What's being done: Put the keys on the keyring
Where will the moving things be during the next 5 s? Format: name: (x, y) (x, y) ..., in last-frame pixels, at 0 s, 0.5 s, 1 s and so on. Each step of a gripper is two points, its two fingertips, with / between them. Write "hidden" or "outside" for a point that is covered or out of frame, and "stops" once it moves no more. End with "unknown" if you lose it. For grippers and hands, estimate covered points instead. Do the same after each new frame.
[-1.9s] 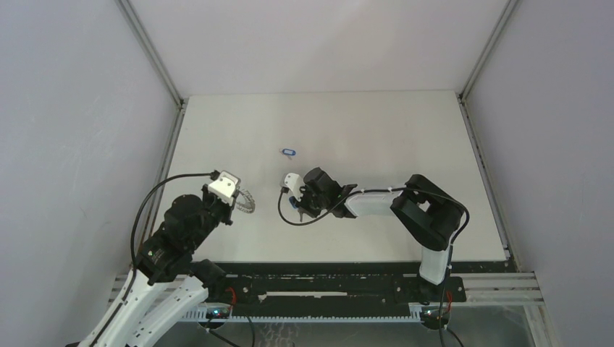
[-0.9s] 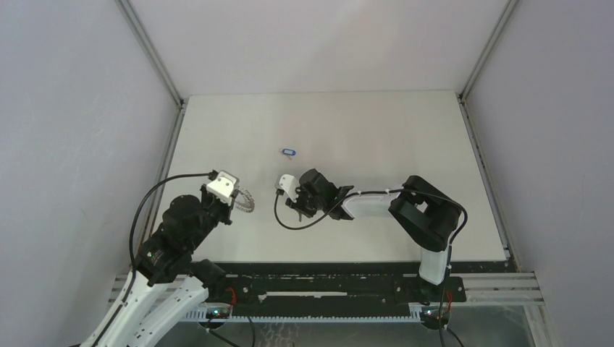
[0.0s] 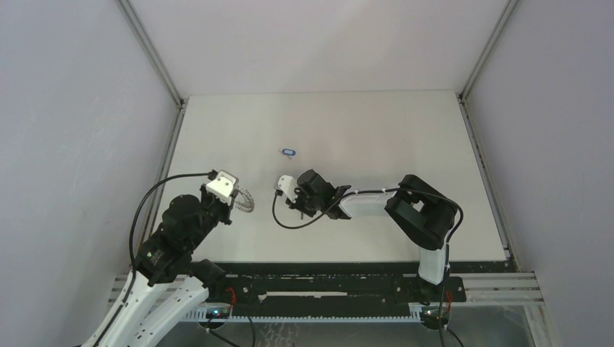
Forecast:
key with blue tag: (297, 207) (299, 202) (304, 203) (304, 204) (304, 204) (304, 204) (304, 204) (304, 204) (304, 204) (304, 204) (313, 195)
robot's right gripper: (297, 207)/(298, 205) (303, 199)/(303, 198) (309, 199)/(310, 199) stops

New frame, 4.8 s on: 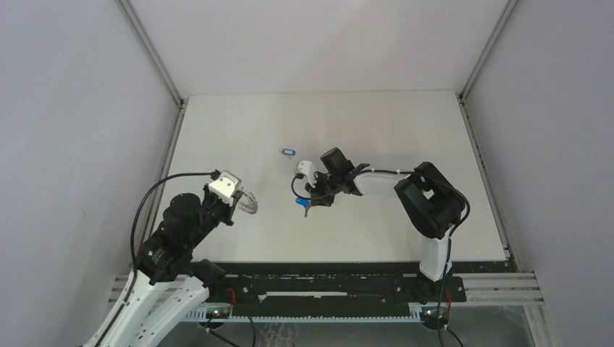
large metal keyring with yellow tag: (248, 201) (263, 203) (281, 205) (291, 212) stops
key with blue tag: (304, 204) (314, 191) (314, 190) (311, 198) (305, 206) (302, 209) stops
robot's left gripper: (242, 192)/(242, 192) (258, 198)/(258, 198) (281, 195)/(281, 195) (286, 199)/(286, 199) (290, 207)/(290, 207) stops
robot's right gripper: (311, 204)/(311, 203) (311, 187)/(312, 187) (318, 179)/(318, 178) (311, 196)/(311, 196) (303, 204)/(303, 203) stops

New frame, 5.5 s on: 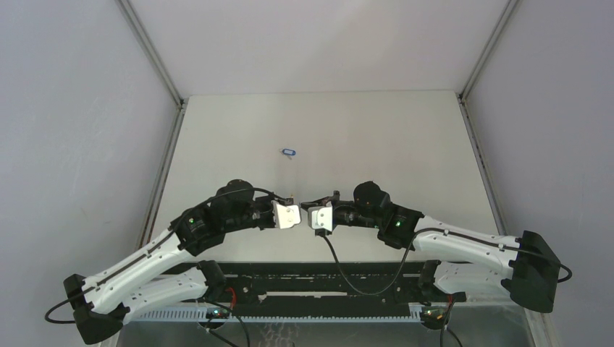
large metal keyring with yellow tag: (293, 214) (294, 216) (295, 217) (298, 214) (296, 214) (296, 216) (298, 219) (297, 218) (299, 216) (306, 216) (310, 213)
robot's left gripper: (291, 206)/(291, 206) (291, 206)/(291, 206) (292, 207)/(292, 207) (293, 209)/(293, 209) (292, 210)/(292, 210) (292, 214)/(292, 214) (294, 213)/(294, 213) (293, 211)/(293, 211) (295, 206)/(295, 206) (303, 208)/(303, 208) (307, 206)/(307, 206)
robot's right gripper: (300, 206)/(300, 205) (300, 206)/(300, 205) (300, 206)/(300, 206) (298, 209)/(298, 209) (297, 211)/(297, 210) (297, 210)/(297, 210) (297, 213)/(297, 213) (296, 210)/(296, 210) (298, 207)/(298, 206) (314, 198)/(314, 194) (314, 212)/(313, 206)

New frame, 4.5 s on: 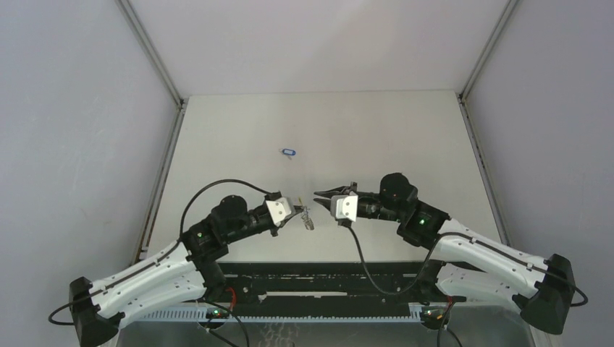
large metal keyring with yellow tag: (306, 216) (310, 213) (314, 216) (315, 216) (315, 216) (316, 212) (318, 207) (320, 209) stops
robot's left gripper: (303, 208)/(303, 208) (307, 206)/(307, 206) (311, 208)/(311, 208) (312, 209)/(312, 209) (313, 209)/(313, 209) (312, 207)/(312, 209) (307, 201)/(311, 210) (309, 197)/(313, 206) (316, 201)/(318, 207) stops
robot's right gripper: (313, 198)/(313, 194) (314, 212)/(313, 206) (314, 208)/(314, 201) (313, 207)/(313, 204) (313, 208)/(312, 205) (313, 205)/(313, 205) (316, 200)/(316, 200) (319, 203)/(319, 203) stops

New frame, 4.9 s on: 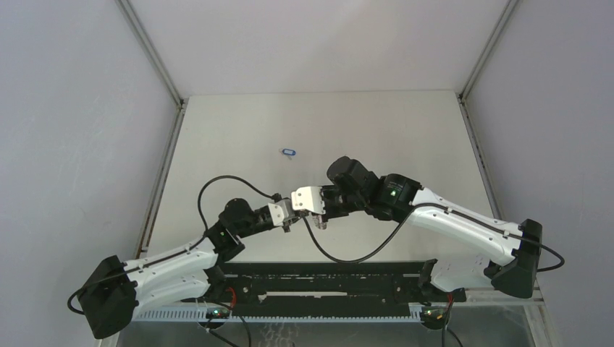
large metal keyring with yellow tag: (319, 215) (315, 209) (313, 202) (312, 202) (313, 208) (313, 211) (314, 212) (316, 213) stops
key with blue tag: hidden hidden (314, 200) (314, 199) (316, 203) (315, 208) (316, 208) (318, 208) (319, 209) stops
robot's left gripper: (317, 205)/(317, 205) (314, 200)/(314, 200) (310, 194)/(310, 194) (308, 191)/(308, 191) (311, 199)/(311, 199) (312, 202)/(312, 202) (313, 205)/(313, 205) stops
robot's right gripper: (318, 205)/(318, 205) (322, 200)/(323, 191) (315, 197)/(318, 188) (312, 193)/(316, 184) (319, 191)/(320, 185) (317, 206)/(316, 201) (318, 203)/(317, 203) (314, 204)/(314, 201) (321, 202)/(319, 195) (316, 205)/(315, 199) (316, 206)/(316, 205)

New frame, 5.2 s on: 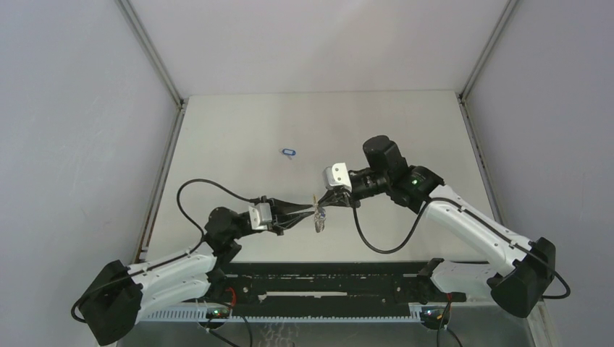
robot's right gripper: (318, 204)/(318, 204) (323, 198)/(323, 198) (324, 202)/(324, 201) (322, 203)/(322, 203) (320, 204)/(320, 203) (326, 201)/(326, 193) (325, 199)/(323, 189) (319, 196)/(319, 195) (319, 197)/(319, 197) (323, 199)/(321, 191) (320, 203)/(318, 195)

